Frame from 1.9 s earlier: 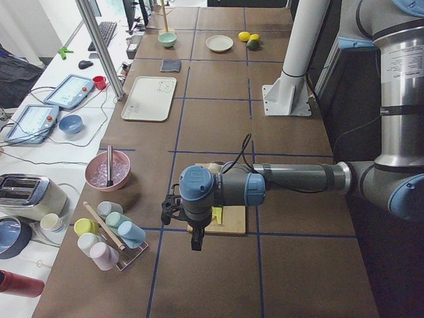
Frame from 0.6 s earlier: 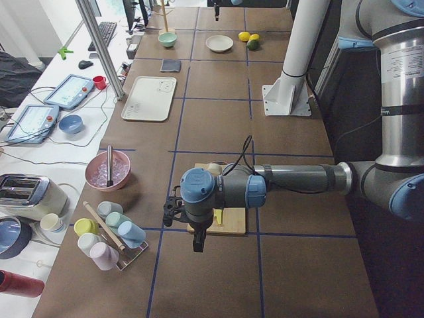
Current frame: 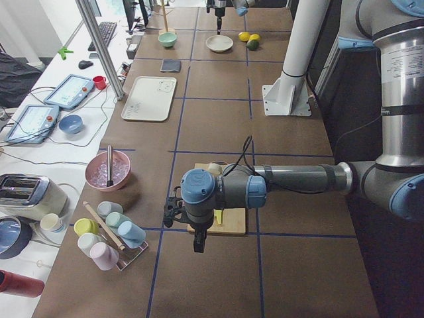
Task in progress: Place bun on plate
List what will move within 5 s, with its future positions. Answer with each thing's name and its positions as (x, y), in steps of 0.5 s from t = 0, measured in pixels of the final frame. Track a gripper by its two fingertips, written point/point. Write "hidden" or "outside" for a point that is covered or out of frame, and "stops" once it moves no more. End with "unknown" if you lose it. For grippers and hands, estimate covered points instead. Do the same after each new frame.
round cream plate: (219, 43) (220, 44) (220, 45) (220, 46) (216, 64) (212, 83) (210, 98) stops
left gripper: (199, 252)/(199, 248) (199, 252)/(200, 248) (199, 252)/(200, 248) (199, 252)/(200, 248) (200, 252)/(200, 248) (200, 252)/(201, 247) (199, 251)/(200, 246) (199, 249)/(200, 245) (197, 247)/(198, 242) (194, 244)/(195, 240) (192, 242)/(193, 237)
right gripper: (219, 35)/(219, 33) (219, 36)/(219, 35) (219, 38)/(219, 36) (219, 39)/(219, 38) (217, 56)/(217, 55) (215, 75)/(215, 73) (214, 86)/(214, 85) (211, 85)/(211, 83) outside outside outside

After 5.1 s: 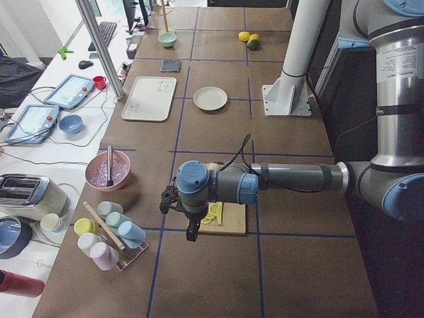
small white bun: (215, 169) (215, 169) (215, 169) (215, 169) (215, 169) (215, 169) (213, 157) (210, 130) (210, 116) (210, 106) (210, 96)
left gripper: (191, 241)/(192, 237) (185, 238)/(187, 233) (188, 221)/(190, 216) (197, 195)/(199, 190) (204, 177)/(207, 172) (209, 174)/(211, 169) (210, 160)/(213, 155) (207, 134)/(209, 129) (207, 120)/(209, 115) (208, 110)/(210, 105) (209, 99)/(211, 95)

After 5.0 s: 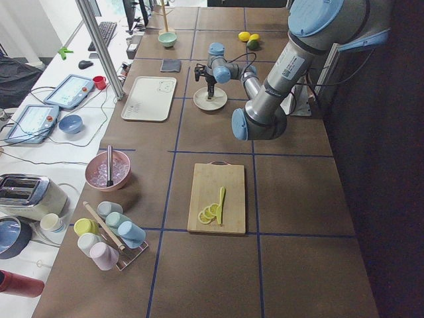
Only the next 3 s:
left gripper: (209, 99)/(211, 95) (206, 101)/(207, 97) (196, 137)/(199, 134) (186, 177)/(190, 174) (182, 207)/(187, 205) (190, 221)/(194, 218) (198, 235)/(201, 231)

